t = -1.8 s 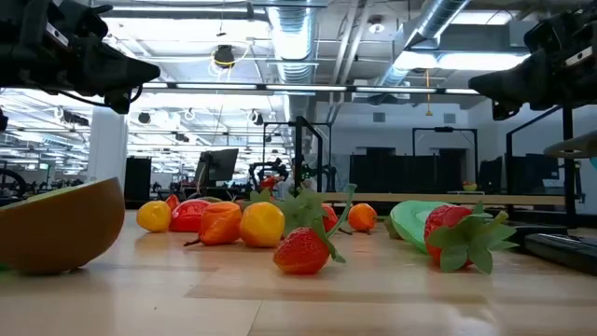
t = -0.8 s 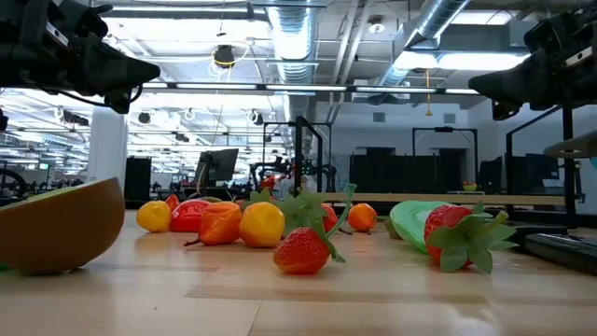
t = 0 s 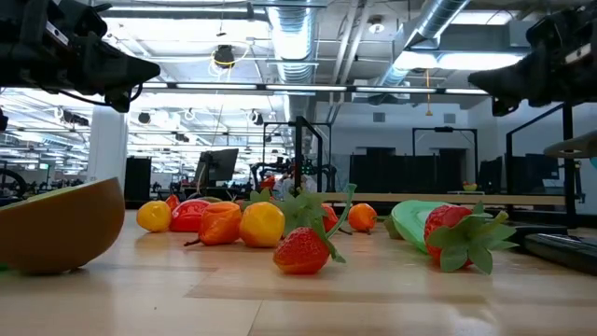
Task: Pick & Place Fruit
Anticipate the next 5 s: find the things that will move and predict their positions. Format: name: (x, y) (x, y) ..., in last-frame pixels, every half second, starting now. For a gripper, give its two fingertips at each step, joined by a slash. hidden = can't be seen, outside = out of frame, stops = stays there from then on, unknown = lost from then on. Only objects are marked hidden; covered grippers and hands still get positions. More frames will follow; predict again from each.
blue bowl with grey rim: (586, 151) (586, 151) (586, 151) (586, 151) (586, 151) (586, 151) (586, 151) (586, 151) (586, 151) (586, 144) (587, 136)
robot's right gripper: (468, 77)/(468, 77) (475, 87)/(475, 87) (494, 78)/(494, 78) (575, 70)/(575, 70) outside outside outside outside outside outside outside

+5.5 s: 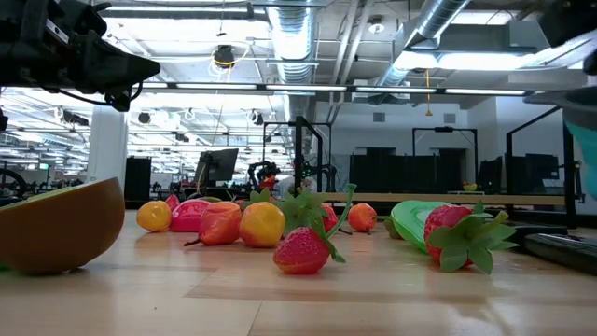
blue bowl with grey rim: (588, 129) (569, 96) (528, 90) (481, 91) (463, 121) (452, 157) (455, 161) stops
robot's right gripper: outside (588, 73)/(587, 74) (505, 55)/(504, 56) (465, 70)/(465, 70) (454, 120)/(454, 120) (449, 145)/(449, 146) (454, 152)/(454, 153) (450, 152)/(450, 152) (448, 150)/(448, 153) (445, 145)/(444, 147) (414, 120)/(414, 122)

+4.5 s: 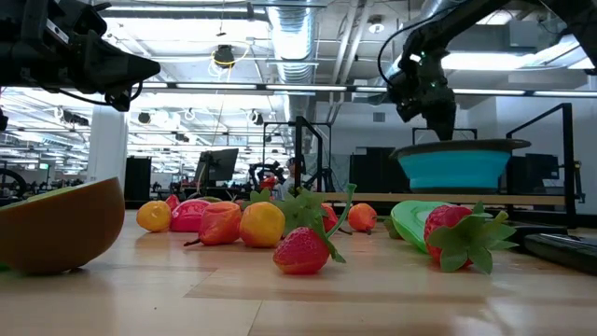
robot's left gripper: (159, 70)/(159, 70) (159, 70)/(159, 70) (159, 70)/(159, 70) (159, 70)/(159, 70) (159, 70)/(159, 70) (159, 70)/(159, 70) (159, 70)/(159, 70) (159, 70)/(159, 70) (159, 73)/(159, 73) (161, 85)/(161, 85) (162, 91)/(161, 91)
robot's right gripper: (446, 146)/(446, 148) (415, 122)/(415, 124) (405, 69)/(405, 69) (408, 35)/(408, 35) (430, 59)/(430, 59) (417, 72)/(417, 72) (394, 92)/(394, 92) (356, 113)/(356, 113) (364, 152)/(370, 158) (365, 200)/(377, 203) (355, 225)/(368, 226)

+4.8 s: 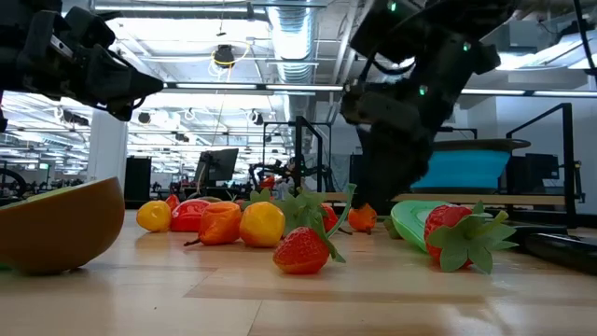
small orange fruit: (362, 217) (362, 217) (362, 217) (362, 217) (366, 182) (371, 147) (375, 112) (413, 131) hidden hidden hidden
robot's right gripper: (353, 209)/(366, 214) (352, 224)/(364, 226) (354, 226)/(366, 227) (357, 227)/(366, 227) (361, 227)/(365, 227) (357, 201)/(360, 202) (371, 117)/(374, 122) (416, 126)/(420, 127) (429, 150)/(434, 149) (427, 149)/(435, 147) (393, 93)/(396, 94)

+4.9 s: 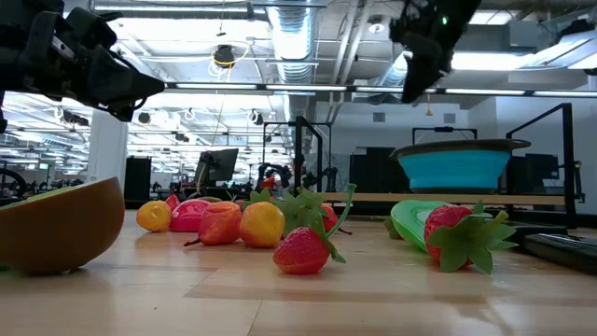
robot's right gripper: (400, 101)/(404, 102) (375, 76)/(375, 76) (371, 64)/(371, 65) (392, 77)/(392, 77) (389, 96)/(377, 110) (447, 122)/(401, 132) (477, 196)/(412, 188) (457, 194)/(389, 184) (440, 193)/(376, 181) (466, 250)/(398, 231) (454, 248)/(389, 229)

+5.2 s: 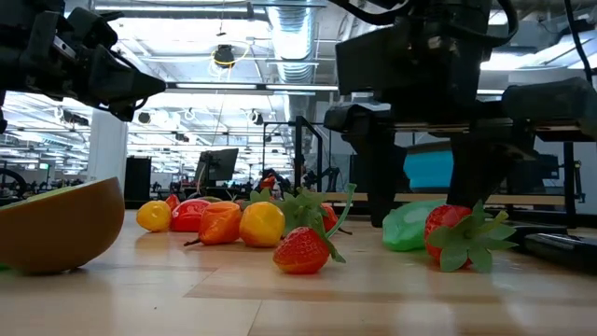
green fruit half: (418, 226) (416, 224) (409, 224) (403, 223) (397, 223) (394, 221) (391, 219) (385, 210) (387, 194) (403, 168) (420, 143)
robot's right gripper: (444, 247)/(380, 228) (437, 244)/(384, 228) (433, 242)/(389, 228) (432, 244)/(381, 228) (416, 239)/(373, 221) (431, 240)/(387, 223) (414, 239)/(378, 223) (394, 232)/(383, 227) (374, 153)/(366, 153) (386, 88)/(386, 89) (416, 126)/(418, 126)

